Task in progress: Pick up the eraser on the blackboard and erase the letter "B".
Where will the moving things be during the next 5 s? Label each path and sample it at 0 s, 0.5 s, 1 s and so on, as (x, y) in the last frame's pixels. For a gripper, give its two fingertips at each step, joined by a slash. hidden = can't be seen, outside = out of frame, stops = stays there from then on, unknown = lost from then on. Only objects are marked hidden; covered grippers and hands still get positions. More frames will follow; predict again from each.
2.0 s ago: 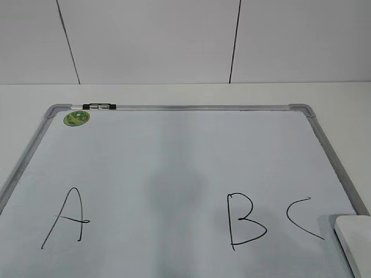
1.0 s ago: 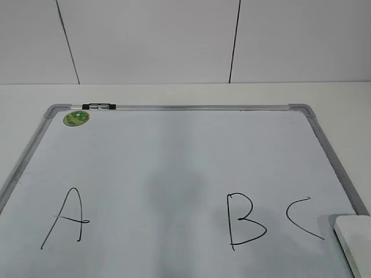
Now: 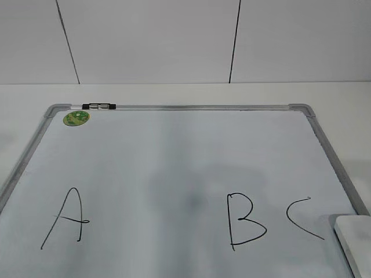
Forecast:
robot's left gripper: outside outside (3, 151)/(16, 151) (13, 158)/(26, 158) (17, 163)/(28, 163) (23, 163)/(25, 163) stops
robot's right gripper: outside outside outside outside outside outside outside outside (358, 260)/outside (344, 257)/outside (348, 266)/outside

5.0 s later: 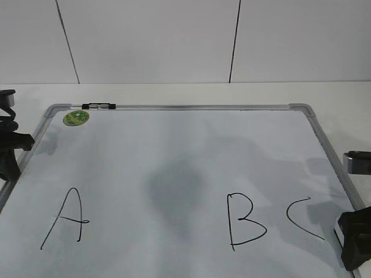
white board eraser: (369, 254) (369, 248) (370, 242) (345, 221) (287, 209) (256, 215) (236, 229) (231, 221) (228, 211) (245, 193) (213, 214)
robot's right gripper: (348, 266)/outside (350, 268)/outside (356, 267)/outside (333, 214)/(369, 212) (259, 208)/(293, 203) (242, 214)/(273, 208) (220, 235)/(250, 224) outside/(185, 263) (193, 229)/(223, 220) (234, 195)/(263, 193) (199, 218)/(226, 205)

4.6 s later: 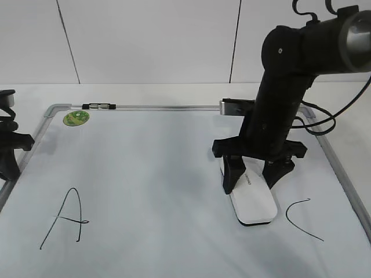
white board eraser: (248, 191) (208, 217) (195, 222) (223, 194) (295, 158) (316, 158) (328, 160) (326, 165) (325, 167) stops
robot's right gripper: (233, 195)/(262, 193) (191, 223)/(218, 209) (162, 238)/(191, 221) (199, 194)/(227, 187) (274, 154)/(303, 154) (307, 151)/(336, 151) (310, 156)/(339, 156) (305, 164)/(332, 164) (304, 165)/(331, 166) (302, 166)/(336, 167) (302, 131)/(337, 133)

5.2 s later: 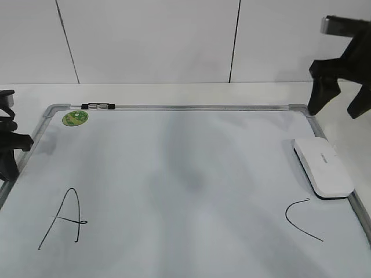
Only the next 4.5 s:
robot's left gripper: (22, 164)/(26, 164) (10, 161)/(27, 161) outside outside outside stops
robot's right gripper: (310, 111)/(346, 113) (338, 76)/outside outside outside outside stops

